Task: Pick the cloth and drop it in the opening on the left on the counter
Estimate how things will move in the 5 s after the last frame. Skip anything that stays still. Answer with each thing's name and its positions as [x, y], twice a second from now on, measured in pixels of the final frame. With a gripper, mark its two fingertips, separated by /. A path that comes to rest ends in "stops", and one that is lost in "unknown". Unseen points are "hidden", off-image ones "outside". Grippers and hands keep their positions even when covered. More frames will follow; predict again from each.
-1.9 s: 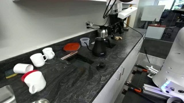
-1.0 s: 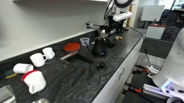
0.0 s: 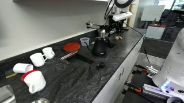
gripper: [117, 34]/[109, 37] [125, 30]/[117, 31] [126, 28]/[118, 30] [127, 29]/[119, 30] [126, 33]/[118, 32] [124, 34]/[117, 33] [124, 34]/[117, 33] [120, 35]/[115, 33] [120, 36]/[116, 34] [120, 37]/[116, 36] [120, 37]/[116, 36]

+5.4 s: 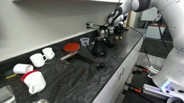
crumpled beige cloth: [118, 38] [119, 38] [119, 38] [121, 38] [124, 37] [124, 38] [123, 39] [123, 39] [121, 40] [120, 40] [116, 41]
gripper: [120, 38]/[117, 36] [119, 38]/[117, 37] [118, 38]/[118, 38] [119, 37]/[119, 37] [123, 36]/[123, 36] [122, 37]/[122, 37] [121, 39]/[121, 39] [120, 39]/[120, 39] [117, 39]/[117, 39] [115, 40]/[115, 40] [115, 40]/[115, 40]

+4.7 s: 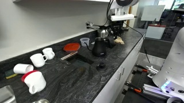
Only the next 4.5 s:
crumpled beige cloth: [119, 41] [115, 41] [110, 42] [102, 46] [101, 45] [93, 49] [82, 53] [79, 59] hidden hidden
gripper: [115, 40]/[115, 40] [115, 40]/[115, 40] [107, 42]/[107, 42] [97, 45]/[97, 45] [97, 44]/[97, 44] [89, 48]/[89, 48] [79, 53]/[79, 53] [76, 60]/[76, 60] [80, 57]/[76, 59] [82, 53]/[74, 57]

